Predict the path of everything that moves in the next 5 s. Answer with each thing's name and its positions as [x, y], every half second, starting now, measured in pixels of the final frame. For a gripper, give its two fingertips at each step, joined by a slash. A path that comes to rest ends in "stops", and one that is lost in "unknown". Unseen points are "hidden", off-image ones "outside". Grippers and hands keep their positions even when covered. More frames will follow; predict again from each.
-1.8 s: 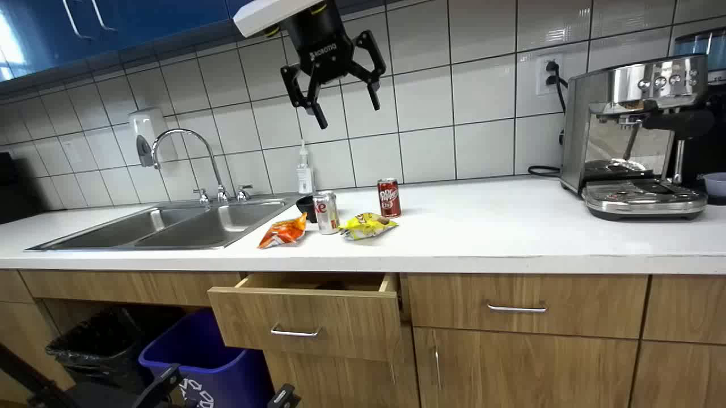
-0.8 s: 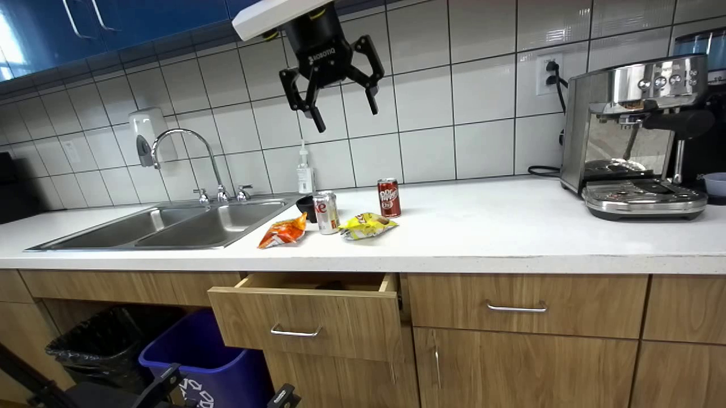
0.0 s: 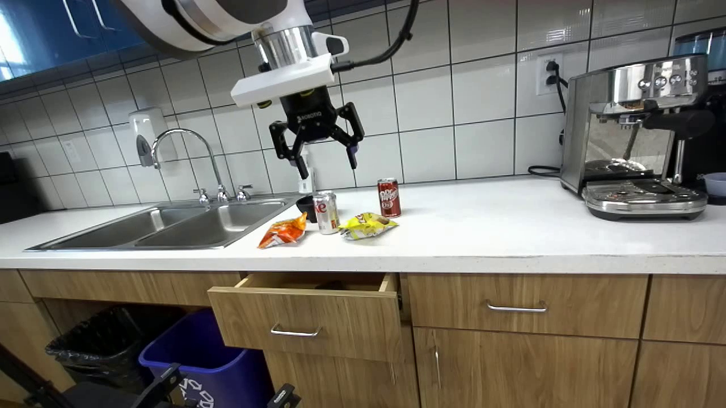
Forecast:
gripper: [354, 167]/[308, 178] [346, 192]/[302, 201] [347, 221]/[304, 229] [347, 245]/[305, 254] [348, 247]/[307, 256] [342, 252]/[301, 258] [336, 263]/[297, 266] [335, 275]/[297, 277] [333, 286]/[295, 288] stops

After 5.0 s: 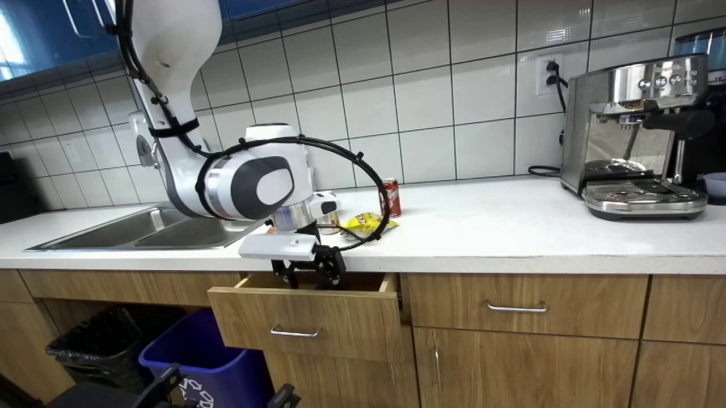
wooden drawer: [307, 316] [306, 319] [303, 322] [298, 328] [294, 333] stops
gripper: [333, 291]/[296, 291] [331, 295]/[293, 294] [327, 299]/[288, 298] [319, 307]/[279, 304] [312, 317]/[270, 313] [310, 316]/[267, 312] [316, 286]/[275, 283] [332, 246]/[292, 245] [351, 215]/[313, 217] [368, 203]/[332, 206] [379, 201]/[345, 203]

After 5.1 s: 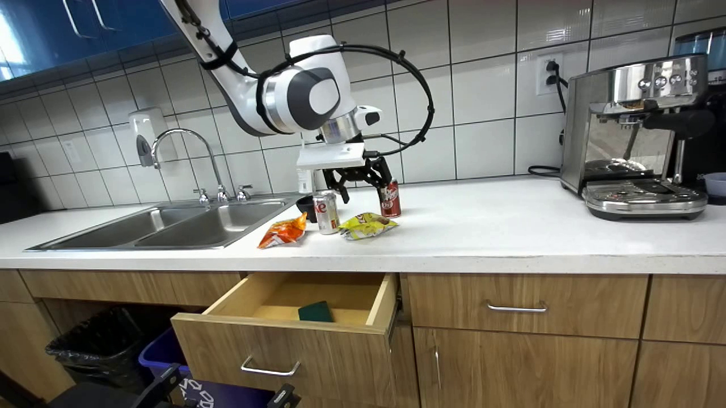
yellow chip bag: [368, 227] [368, 227] [368, 227] [368, 227] [366, 228] [364, 231] [358, 240] [350, 251] [342, 263] [347, 286] [353, 311]
gripper: [383, 200]/[349, 203] [394, 203]/[361, 206] [392, 210]/[361, 212] [392, 219]/[360, 221] [391, 220]/[360, 221] [391, 224]/[359, 226] [387, 228]/[353, 231] [379, 239]/[343, 241] [371, 244]/[334, 246] [365, 244]/[326, 247] [362, 241]/[323, 245]

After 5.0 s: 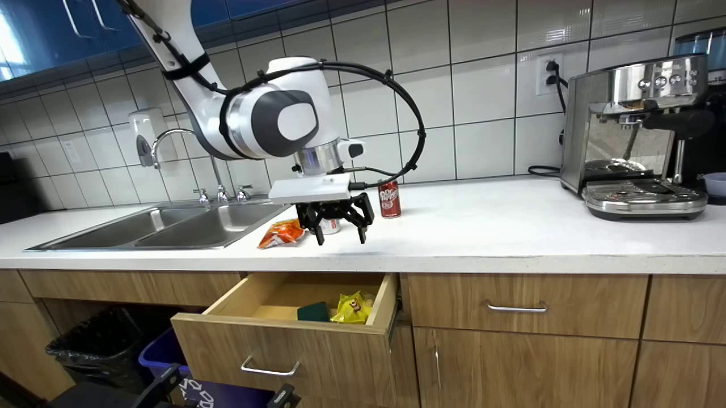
gripper: [362, 241]/[323, 245] [359, 240]/[320, 244] [359, 241]/[320, 244] [359, 241]/[320, 244] [354, 237]/[316, 241] [337, 223]/[300, 229] [323, 215]/[285, 222] [306, 207]/[267, 215] [303, 206]/[264, 214] [295, 203]/[257, 212] [291, 204]/[255, 212]

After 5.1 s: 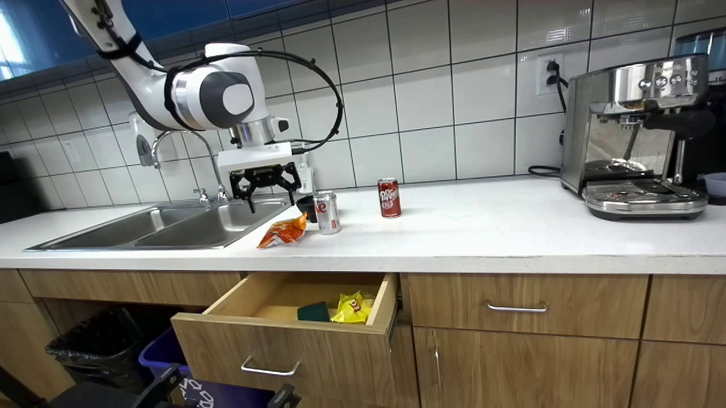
gripper: [292, 204]/[256, 212] [295, 208]/[262, 215] [301, 212]/[270, 219] [304, 217]/[273, 223] [304, 218]/[272, 224] [300, 223]/[268, 228] [301, 221]/[267, 228] [302, 230]/[266, 236] [302, 231]/[266, 238] [298, 236]/[260, 243] [294, 238]/[255, 244]

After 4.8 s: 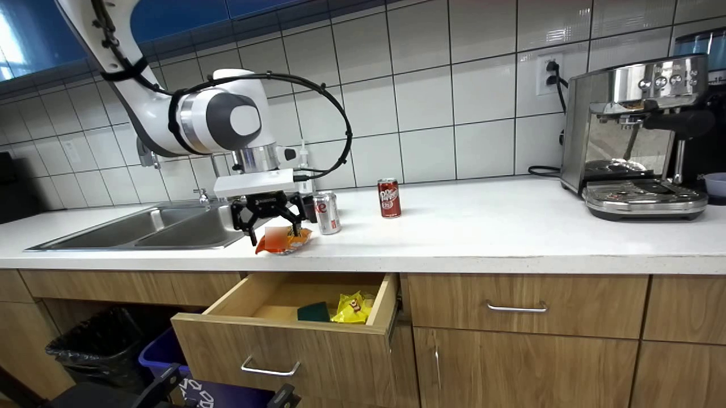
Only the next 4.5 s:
orange chip bag: [282, 240] [285, 246] [289, 289] [292, 317] stops
gripper: [296, 238]/[257, 245] [296, 239]/[255, 245] [294, 259]/[250, 264] [276, 269]/[229, 276] [277, 258]/[229, 264] [278, 257]/[230, 263] [278, 257]/[230, 263] [278, 258]/[230, 264] [270, 264]/[220, 269] [273, 259]/[222, 261]

